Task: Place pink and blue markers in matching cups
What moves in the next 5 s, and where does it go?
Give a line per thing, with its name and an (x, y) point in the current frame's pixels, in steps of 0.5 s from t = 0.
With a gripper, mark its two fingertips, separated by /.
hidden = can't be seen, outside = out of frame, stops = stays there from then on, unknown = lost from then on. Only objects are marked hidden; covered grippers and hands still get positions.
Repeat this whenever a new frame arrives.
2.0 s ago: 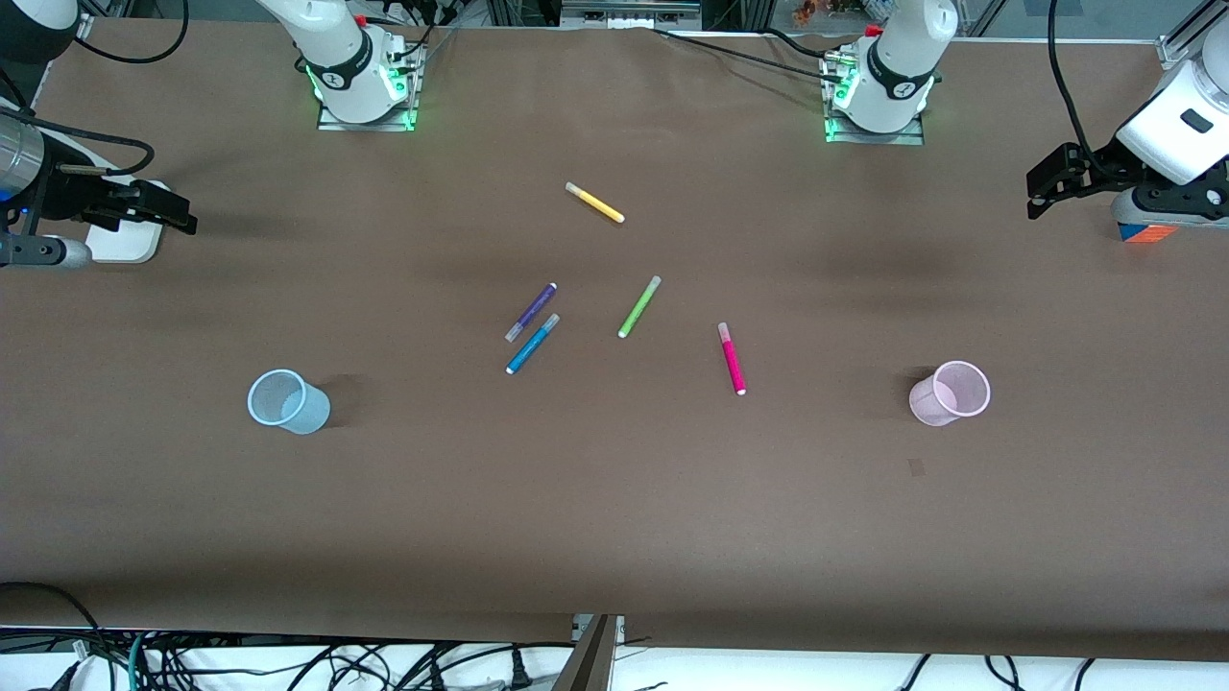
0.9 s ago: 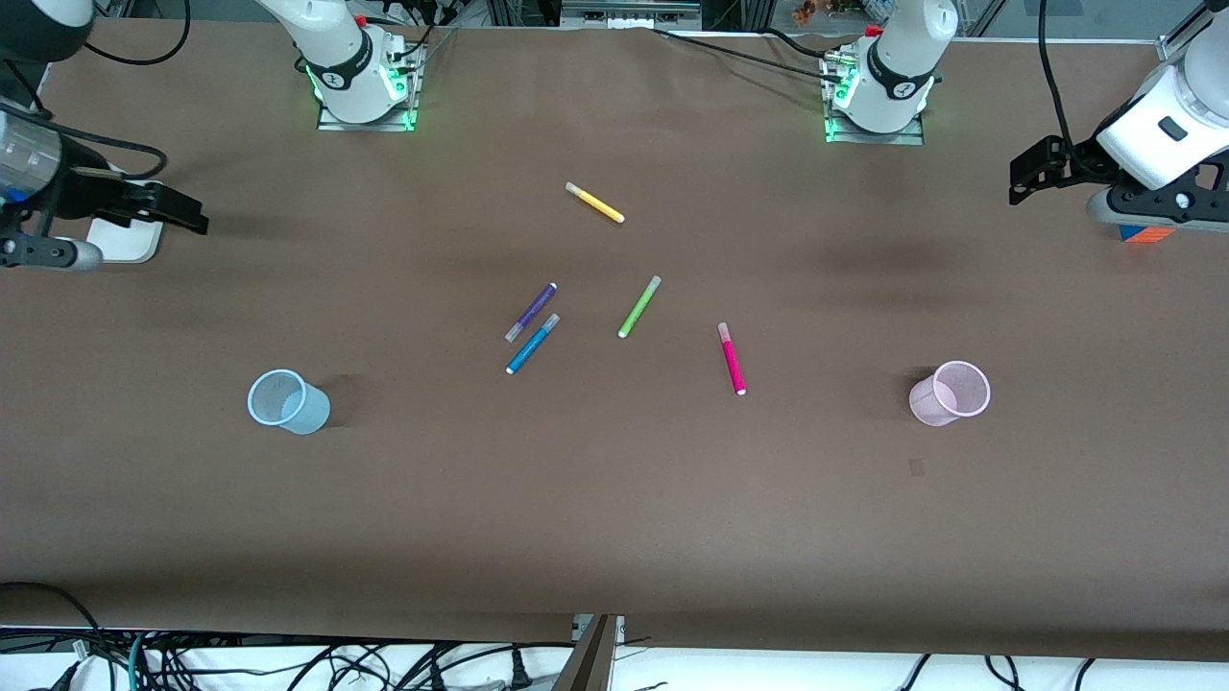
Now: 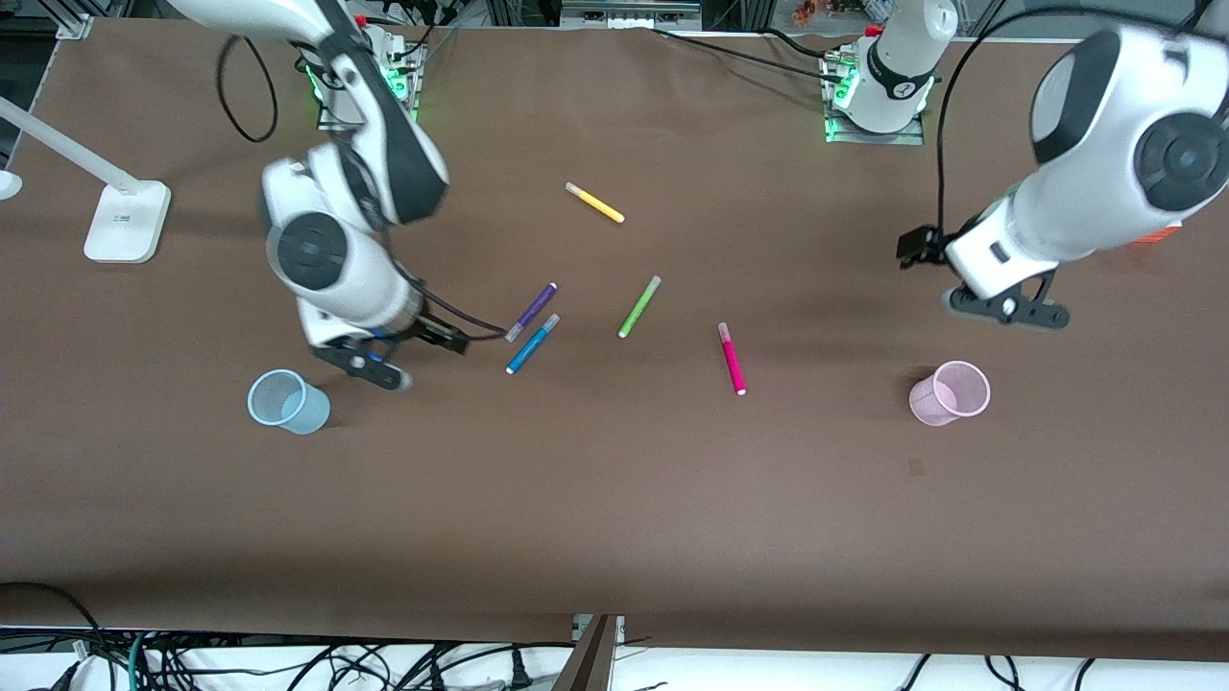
blue marker: (532, 344) hidden hidden (532, 344) (532, 344) (524, 353) (458, 332) (332, 319) (284, 333) (278, 348) (272, 365)
pink marker: (732, 359) (732, 359) (732, 359) (732, 359) (732, 359) (732, 359) (732, 359) (738, 359) (803, 346) (868, 341) (934, 348)
robot's left gripper: (906, 260)/(972, 273) (829, 323)/(887, 331) (754, 335)/(806, 344) (717, 326)/(767, 335) (704, 325)/(748, 333) (711, 330)/(738, 335) (717, 331)/(733, 334) (733, 329)/(742, 331) (806, 319)/(816, 322) (885, 285)/(895, 290) (992, 289)/(1002, 297)
robot's right gripper: (396, 321)/(448, 344) (486, 338)/(529, 364) (511, 341)/(551, 366) (514, 343)/(554, 368) (524, 353)/(551, 369) (521, 365)/(528, 369) (454, 345)/(463, 350) (320, 330)/(329, 333) (280, 344)/(285, 347) (282, 356)/(285, 359) (265, 376)/(268, 379)

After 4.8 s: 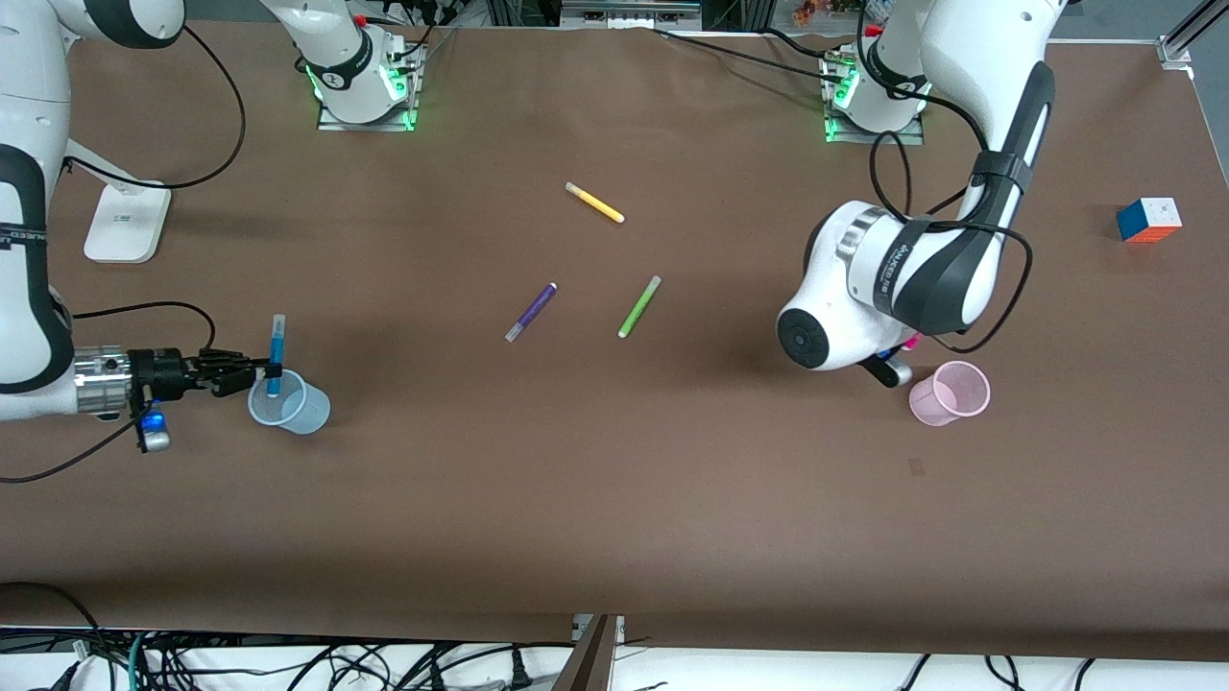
blue marker: (275, 357) (269, 374) (274, 380) (285, 389) stops
pink marker: (910, 342) (964, 356) (981, 381) (962, 389) stops
robot's left gripper: (958, 283)/(967, 289) (1016, 305)/(1024, 313) (1038, 333)/(1047, 342) (1019, 343)/(1026, 352) (1001, 332)/(1035, 366) (982, 310)/(1041, 340) (952, 310)/(1020, 322) (973, 288)/(1048, 296) (1021, 251)/(1098, 253) (1025, 237)/(1106, 239) (1018, 254)/(1098, 258)
robot's right gripper: (276, 366)/(279, 369) (267, 385)/(270, 388) (275, 390)/(278, 393) (267, 385)/(278, 400) (217, 388)/(235, 399) (119, 284)/(160, 287) (101, 231)/(153, 236) (115, 230)/(173, 236) (107, 219)/(178, 226) (97, 194)/(170, 199) (98, 184)/(171, 188)

